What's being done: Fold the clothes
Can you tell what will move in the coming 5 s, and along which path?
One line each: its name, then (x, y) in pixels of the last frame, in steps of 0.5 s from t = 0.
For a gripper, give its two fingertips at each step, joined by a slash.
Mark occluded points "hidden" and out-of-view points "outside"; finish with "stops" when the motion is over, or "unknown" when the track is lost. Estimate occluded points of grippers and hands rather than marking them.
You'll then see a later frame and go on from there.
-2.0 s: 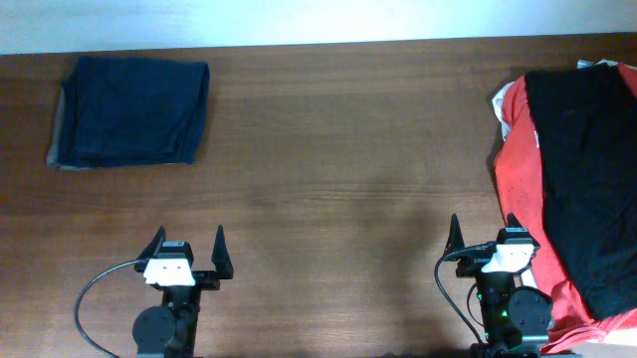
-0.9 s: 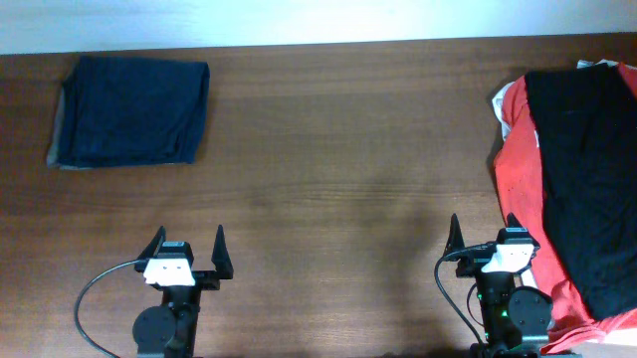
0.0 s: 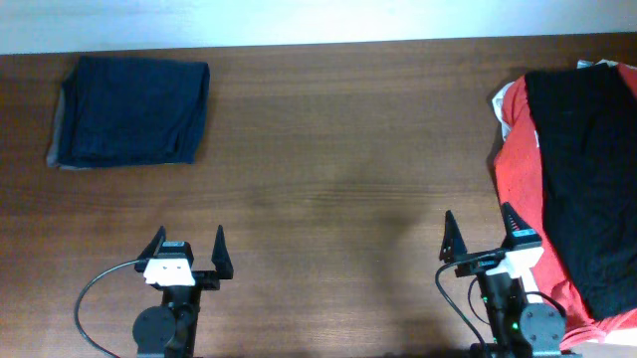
black shorts: (593, 187) (593, 187) (593, 187) (593, 187) (593, 187) (595, 187) (559, 182) (422, 185) (370, 190) (360, 192) (360, 192)
robot's right gripper: (451, 212)/(504, 203) (515, 85)/(590, 83) (532, 70)/(560, 76) (521, 98)/(548, 103) (525, 65)/(563, 71) (530, 81)/(531, 81) (533, 51)/(534, 51) (243, 190)/(244, 189) (204, 168)/(233, 155) (503, 154)/(503, 154) (514, 224)/(515, 224)

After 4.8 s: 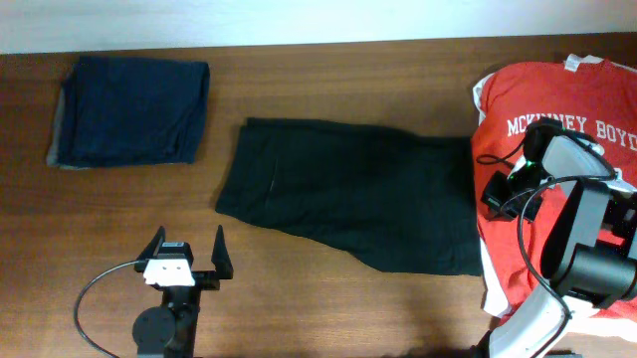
black shorts: (360, 192) (360, 192) (351, 192) (337, 191) stops
robot's left gripper: (165, 227)/(219, 227) (165, 227)/(219, 227) (165, 227)/(219, 227) (165, 227)/(219, 227) (165, 227)/(219, 227) (165, 227)/(219, 227) (165, 227)/(219, 227) (165, 227)/(219, 227) (165, 227)/(219, 227) (146, 162)/(210, 175) (219, 128)/(228, 130)
robot's right gripper: (488, 218)/(489, 218) (515, 194)/(520, 198) (407, 193)/(413, 194) (395, 156)/(401, 156) (430, 140)/(447, 136) (426, 148)/(444, 143) (432, 149)/(432, 149) (415, 158)/(415, 158) (383, 199)/(384, 199) stops

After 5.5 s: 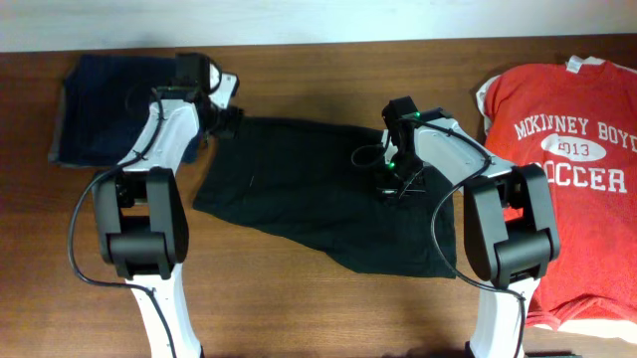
black shorts: (336, 193) (336, 193) (336, 192) (334, 182) (330, 142) (330, 143) (323, 174) (318, 194) (317, 197) (314, 202) (314, 208)
robot's left gripper: (218, 123)/(242, 128) (225, 130)/(245, 131) (230, 126)/(230, 126) (244, 218)/(244, 218) (243, 161)/(243, 161) (220, 167)/(220, 167) (201, 228)/(201, 228) (189, 221)/(203, 220) (233, 231)/(233, 231) (237, 235)/(237, 235) (229, 235)/(229, 235)
robot's right gripper: (383, 200)/(383, 200) (383, 200)/(383, 200) (383, 193)/(383, 193) (398, 238)/(398, 238) (389, 172)/(390, 172) (405, 188)/(405, 188) (422, 253)/(423, 253) (416, 303)/(419, 303) (411, 233)/(411, 233) (390, 294)/(390, 294) (376, 259)/(376, 259)

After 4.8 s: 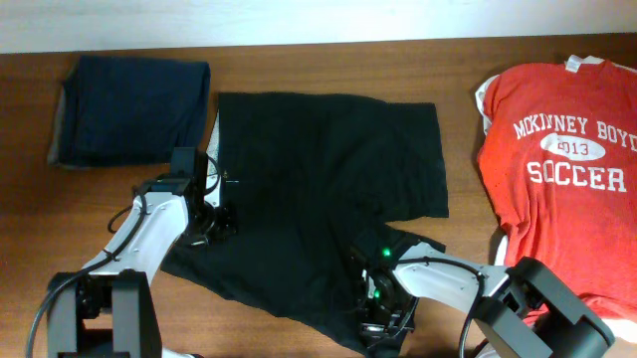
black shorts: (310, 209) (322, 206) (332, 202) (334, 200) stops
robot's left gripper: (229, 234)/(229, 234) (229, 235)/(229, 235) (229, 187)/(229, 187) (270, 182)/(270, 182) (272, 192)/(272, 192) (272, 192)/(272, 192) (272, 192)/(272, 192) (239, 176)/(239, 176) (193, 184)/(193, 184) (201, 236)/(204, 234) (201, 234)/(204, 232)
robot's right gripper: (368, 346)/(369, 346) (428, 231)/(429, 231) (447, 184)/(447, 184) (370, 198)/(370, 198) (379, 200)/(379, 200) (407, 206)/(408, 206) (457, 206)/(460, 206) (443, 174)/(443, 174) (475, 163)/(480, 165) (428, 300)/(446, 309) (440, 296)/(454, 312)

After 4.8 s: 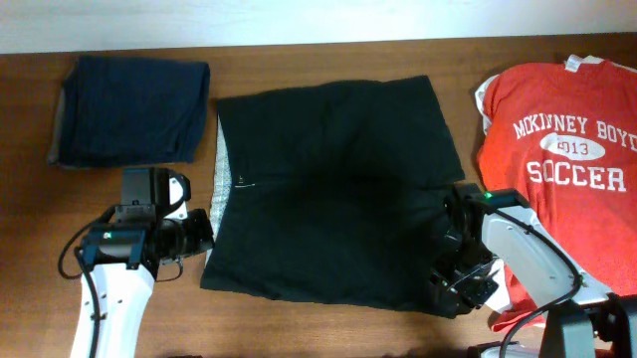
black shorts: (336, 197) (336, 197) (336, 197) (336, 197) (336, 197) (341, 199) (333, 188) (326, 185) (320, 201) (318, 205) (320, 199)
robot's left gripper: (201, 234)/(204, 233) (201, 233)/(204, 232) (200, 234)/(205, 232) (196, 241)/(213, 235) (195, 288)/(225, 257) (217, 285)/(219, 283) (205, 255)/(205, 255) (188, 245)/(188, 245) stops
robot's right gripper: (437, 301)/(453, 315) (425, 295)/(457, 333) (425, 303)/(431, 312) (429, 311)/(429, 312) (429, 310)/(429, 311) (429, 311)/(429, 311) (460, 265)/(461, 266) (450, 237)/(451, 238) (449, 236)/(449, 236) (413, 256)/(429, 269) (413, 261)/(413, 261)

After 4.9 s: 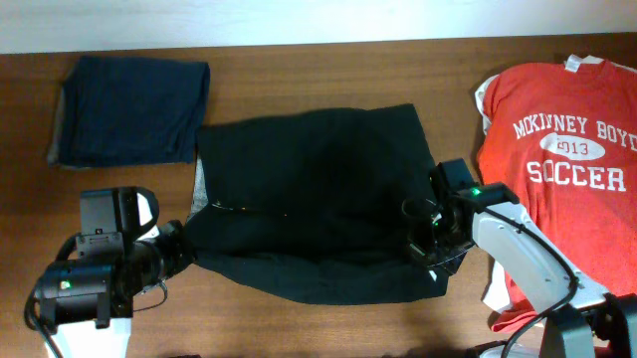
black shorts: (318, 205) (325, 175) (327, 172) (326, 170) (326, 171) (325, 171) (325, 171) (326, 173) (328, 176) (328, 177) (327, 197)
robot's left gripper: (185, 247)/(185, 247) (178, 207)/(178, 207) (192, 153)/(192, 153) (201, 141)/(212, 135) (243, 177)/(243, 177) (221, 165)/(221, 165) (214, 224)/(214, 224) (209, 198)/(209, 198) (201, 173)/(201, 173) (225, 193)/(225, 193) (222, 232)/(222, 232)
robot's right gripper: (410, 261)/(411, 262) (434, 156)/(435, 157) (425, 114)/(426, 114) (396, 105)/(407, 110) (410, 185)/(411, 185) (420, 175)/(421, 175) (457, 215)/(458, 216) (429, 195)/(430, 195) (443, 203)/(444, 204) (391, 213)/(391, 213) (403, 256)/(404, 256)

